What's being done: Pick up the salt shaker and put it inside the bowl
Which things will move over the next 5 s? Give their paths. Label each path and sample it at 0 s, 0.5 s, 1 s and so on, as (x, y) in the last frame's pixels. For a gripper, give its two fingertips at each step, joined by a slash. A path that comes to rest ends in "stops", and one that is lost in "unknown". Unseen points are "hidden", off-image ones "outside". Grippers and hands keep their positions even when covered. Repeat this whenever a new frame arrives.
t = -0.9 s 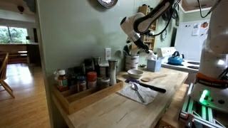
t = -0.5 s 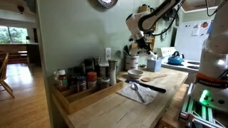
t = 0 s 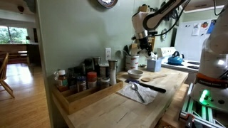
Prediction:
white salt shaker with metal top: (148, 55) (147, 56) (148, 56) (147, 57) (145, 61) (146, 64) (147, 68) (147, 70) stops
gripper: (146, 54)/(150, 55) (146, 57)/(150, 58) (148, 57)/(151, 59) (146, 57)/(149, 58) (144, 62)/(147, 63) (145, 66)/(147, 68) (146, 70)/(149, 72) (146, 70)/(151, 74) (146, 70)/(152, 75) (150, 71)/(156, 76) (151, 72)/(157, 77)

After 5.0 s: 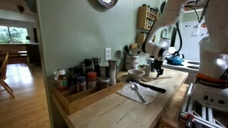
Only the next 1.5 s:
gripper: (151, 72)/(157, 77) (153, 72)/(159, 77) (158, 73)/(162, 79) (165, 74)/(167, 80)

